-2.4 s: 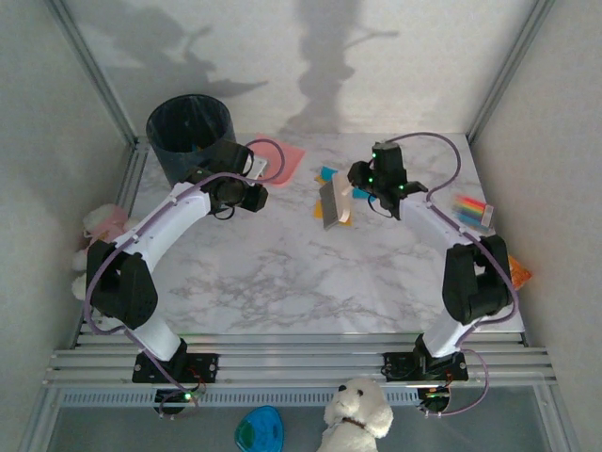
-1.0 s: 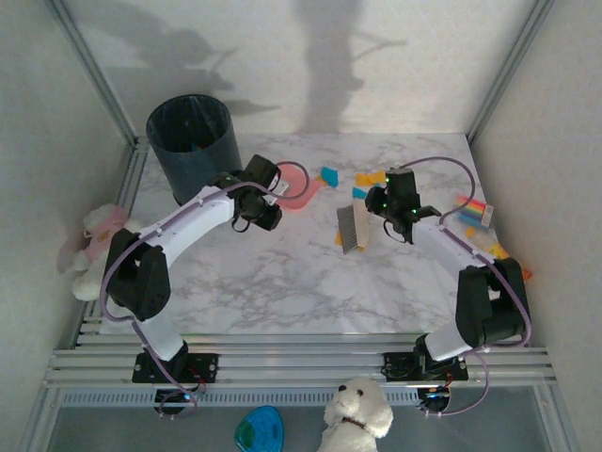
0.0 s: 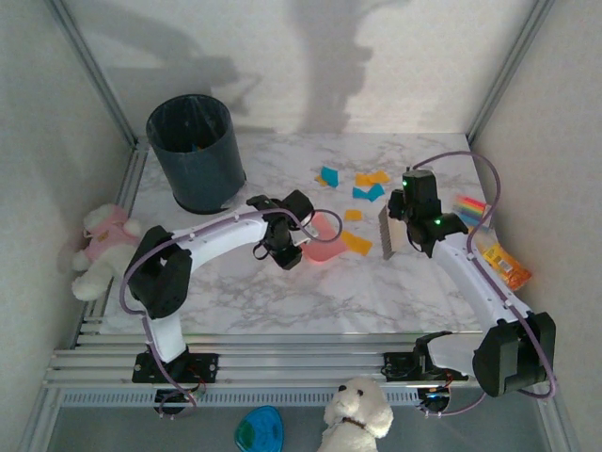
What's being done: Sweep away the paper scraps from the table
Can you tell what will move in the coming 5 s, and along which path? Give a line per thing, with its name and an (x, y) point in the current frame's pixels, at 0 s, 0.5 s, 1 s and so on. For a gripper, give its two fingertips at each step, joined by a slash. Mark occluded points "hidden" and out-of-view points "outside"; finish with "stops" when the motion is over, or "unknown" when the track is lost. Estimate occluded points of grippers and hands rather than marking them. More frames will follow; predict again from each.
pink dustpan: (320, 239) (320, 253) (321, 259) (322, 259) (322, 259) (322, 259) (322, 258) (322, 255) (320, 249) (317, 245) (318, 243)
beige hand brush: (393, 229) (388, 232) (375, 235) (370, 236) (375, 236) (371, 238) (355, 242) (353, 236) (367, 216) (366, 197) (357, 203)
large orange paper scrap: (355, 243) (355, 243) (354, 244) (354, 244) (354, 244) (350, 245) (339, 251) (329, 253) (326, 246) (322, 241) (323, 239)
robot's left gripper: (286, 257)/(291, 263) (287, 271)/(292, 276) (286, 274)/(290, 280) (286, 274)/(290, 280) (286, 274)/(291, 279) (287, 273)/(291, 279) (287, 272)/(292, 278) (288, 271)/(292, 277) (285, 264)/(289, 270) (282, 260)/(287, 266) (283, 260)/(288, 265)
robot's right gripper: (399, 197)/(407, 199) (391, 198)/(399, 198) (372, 200)/(380, 200) (356, 206)/(364, 205) (369, 202)/(377, 201) (365, 208)/(373, 207) (346, 214)/(353, 212) (346, 212)/(353, 210) (363, 180)/(370, 179) (358, 167)/(365, 165) (346, 175)/(353, 173)

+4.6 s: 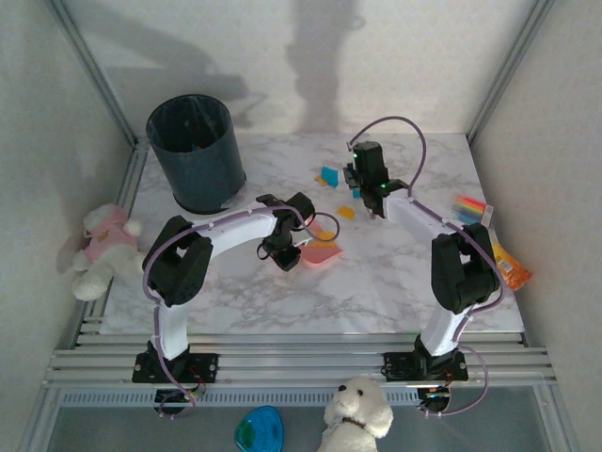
pink dustpan: (317, 244) (319, 243) (320, 241) (320, 241) (320, 241) (320, 241) (321, 240) (321, 228) (316, 195) (297, 156) (258, 120)
beige hand brush: (365, 194) (356, 205) (337, 226) (347, 213) (353, 210) (342, 218) (339, 224) (356, 212) (379, 212) (381, 214) (380, 218)
large orange paper scrap: (322, 240) (323, 239) (324, 242) (324, 243) (324, 243) (324, 243) (324, 243) (325, 230) (322, 194) (304, 153) (262, 119)
orange paper scrap: (346, 212) (344, 213) (322, 229) (321, 230) (321, 230) (321, 230) (319, 232) (320, 222) (313, 192) (292, 158) (254, 127)
blue paper scrap: (360, 193) hidden hidden (330, 221) (330, 221) (329, 224) (325, 227) (327, 215) (320, 179) (298, 141) (255, 106)
robot's left gripper: (282, 260)/(287, 265) (283, 260)/(288, 265) (285, 258)/(290, 264) (285, 258)/(290, 263) (285, 258)/(290, 263) (285, 258)/(290, 263) (285, 258)/(290, 263) (289, 247)/(294, 252) (288, 222)/(294, 226) (282, 188)/(288, 191) (254, 154)/(260, 154)
robot's right gripper: (356, 166)/(363, 165) (342, 178)/(349, 176) (329, 194)/(336, 191) (340, 184)/(347, 182) (340, 180)/(348, 178) (331, 189)/(338, 186) (329, 194)/(335, 191) (351, 182)/(359, 180) (378, 178)/(386, 178) (379, 182)/(387, 182) (377, 185)/(386, 185)

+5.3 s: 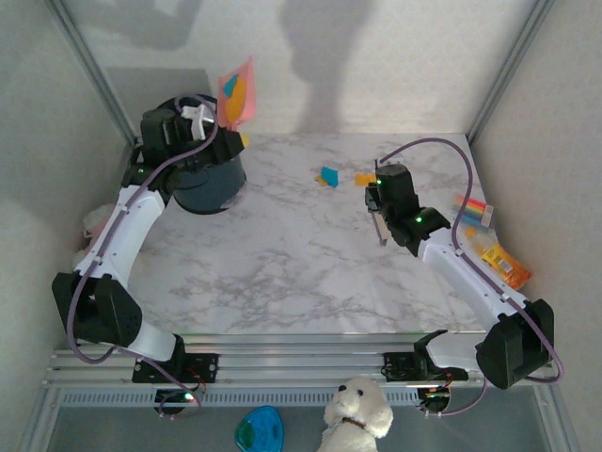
pink dustpan: (235, 99) (221, 89) (216, 84) (209, 88) (199, 89) (207, 76) (239, 111) (277, 158) (288, 188) (294, 210) (303, 226)
beige hand brush: (380, 219) (380, 219) (381, 222) (381, 223) (381, 223) (381, 223) (372, 214) (360, 203) (339, 182) (329, 170) (346, 185)
large orange paper scrap: (236, 99) (219, 92) (212, 98) hidden hidden hidden hidden hidden hidden hidden hidden
blue paper scrap: (229, 86) (216, 78) (210, 83) hidden hidden hidden hidden hidden hidden hidden hidden
robot's left gripper: (244, 142)/(248, 140) (235, 129)/(237, 125) (233, 119)/(233, 114) (230, 117)/(227, 111) (224, 114)/(219, 108) (229, 113)/(229, 107) (259, 128)/(265, 126) (266, 192)/(273, 194) (262, 223)/(269, 226) (269, 234)/(276, 237) (276, 249)/(283, 253)
robot's right gripper: (377, 186)/(385, 185) (377, 186)/(385, 186) (377, 188)/(386, 188) (377, 189)/(385, 188) (376, 190)/(385, 189) (376, 190)/(385, 189) (378, 186)/(386, 186) (371, 177)/(378, 179) (347, 145)/(353, 147) (345, 144)/(350, 147) (366, 158)/(372, 162)

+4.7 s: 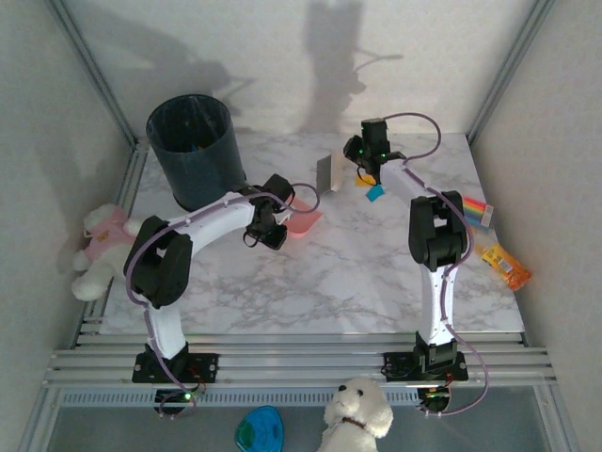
pink dustpan: (297, 218) (307, 232) (314, 240) (316, 242) (316, 242) (317, 242) (318, 242) (321, 240) stops
beige hand brush: (332, 172) (355, 193) (359, 183) (381, 173) (400, 170) (393, 169) (379, 173) (369, 187) (359, 202) (350, 213) (354, 210)
blue paper scrap: hidden hidden hidden (363, 188) (363, 188) (363, 188) (359, 193) (349, 205) (340, 216) (334, 227) (333, 231)
small orange paper scrap: hidden hidden (357, 203) (357, 203) (357, 203) (357, 203) (355, 208) (350, 219) (345, 230) (338, 242) (337, 246)
blue paper scrap: (375, 192) (375, 192) (377, 192) (377, 192) (377, 192) (377, 192) (374, 197) (367, 210) (359, 223) (352, 233) (352, 234)
orange paper scrap: (363, 179) hidden hidden (367, 179) (367, 179) (367, 179) (362, 183) (351, 193) (339, 202) (328, 217) (327, 220)
orange paper scrap: (379, 177) hidden (379, 177) (379, 177) (379, 177) (379, 177) (375, 182) (364, 196) (353, 209) (341, 222) (339, 223)
robot's left gripper: (270, 240)/(277, 243) (278, 252)/(284, 256) (283, 258)/(289, 262) (284, 259)/(290, 264) (284, 260)/(289, 264) (284, 260)/(289, 264) (286, 262)/(291, 266) (293, 256)/(299, 261) stops
robot's right gripper: (351, 147)/(356, 151) (375, 166)/(381, 170) (374, 155)/(380, 159) (397, 142)/(404, 144) (405, 138)/(413, 139) (395, 135)/(402, 133) (369, 145)/(375, 142) (353, 169)/(359, 164) (342, 182)/(348, 177) (332, 194)/(338, 190) (334, 186)/(341, 182)

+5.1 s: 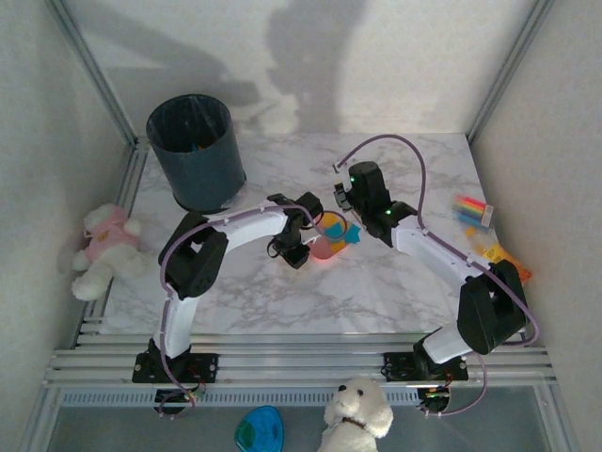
pink dustpan: (325, 239) (326, 241) (326, 241) (326, 241) (326, 241) (326, 241) (326, 241) (326, 238) (322, 215) (310, 183) (296, 150)
beige hand brush: (356, 209) (367, 224) (362, 223) (357, 223) (351, 223) (345, 223) (339, 224) (359, 220) (374, 225) (377, 228) (377, 231)
blue paper scrap: (333, 231) (334, 233) (332, 235) (330, 238) (328, 240) (325, 242) (323, 244) (323, 242) (322, 212) (309, 181) (293, 151)
small orange paper scrap: (338, 246) (339, 248) (333, 250) (328, 252) (324, 253) (323, 254) (323, 254) (323, 251) (322, 228) (312, 195) (299, 162)
blue paper scrap: (352, 234) (353, 234) (347, 237) (340, 240) (336, 242) (335, 244) (334, 246) (334, 243) (331, 216) (320, 181) (307, 145)
orange paper scrap: (327, 220) (329, 221) (327, 223) (326, 226) (324, 227) (323, 228) (323, 229) (323, 226) (319, 201) (303, 169) (285, 136)
orange paper scrap: (339, 223) (339, 225) (335, 228) (331, 232) (328, 234) (327, 235) (326, 235) (326, 233) (322, 206) (308, 173) (293, 140)
robot's left gripper: (292, 259)/(297, 264) (292, 262)/(297, 267) (292, 262)/(297, 267) (292, 262)/(297, 267) (292, 262)/(297, 267) (292, 262)/(297, 267) (292, 261)/(297, 267) (292, 258)/(297, 263) (290, 237)/(296, 242) (290, 205)/(297, 209) (280, 175)/(287, 178)
robot's right gripper: (342, 184)/(349, 181) (362, 193)/(370, 192) (343, 197)/(350, 196) (338, 198)/(346, 196) (342, 190)/(349, 188) (328, 194)/(335, 191) (326, 198)/(333, 195) (350, 191)/(358, 189) (375, 194)/(383, 194) (376, 199)/(384, 199) (374, 200)/(381, 200)

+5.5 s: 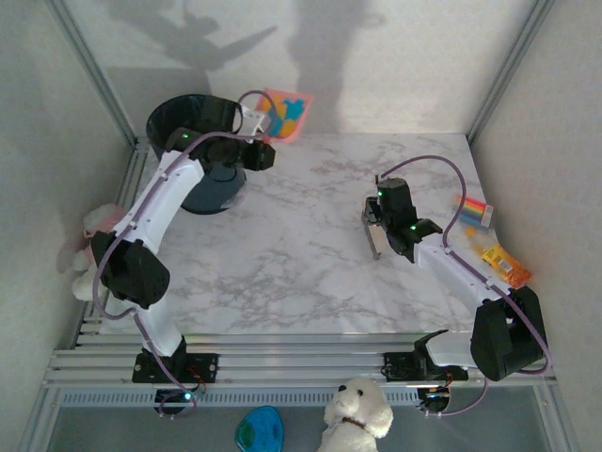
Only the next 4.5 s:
pink dustpan: (281, 118) (238, 95) (218, 84) (211, 84) (207, 86) (201, 87) (194, 88) (187, 89) (209, 87) (231, 85)
blue paper scrap: (277, 121) (233, 99) (213, 90) (203, 92) hidden hidden hidden hidden hidden hidden
small orange paper scrap: (287, 128) (244, 101) (227, 94) hidden hidden hidden hidden hidden hidden hidden
blue paper scrap: (293, 109) (240, 83) (216, 74) (206, 78) hidden hidden hidden hidden hidden hidden
orange paper scrap: (267, 104) (228, 86) (209, 80) (200, 83) hidden hidden hidden hidden hidden hidden
orange paper scrap: (277, 107) (233, 89) hidden hidden hidden hidden hidden hidden hidden hidden
robot's left gripper: (267, 156)/(274, 158) (241, 133)/(246, 132) (227, 125)/(230, 122) (224, 124)/(225, 119) (225, 123)/(224, 117) (224, 120)/(222, 114) (220, 117)/(215, 111) (216, 114)/(210, 109) (223, 120)/(219, 114) (248, 123)/(251, 119)

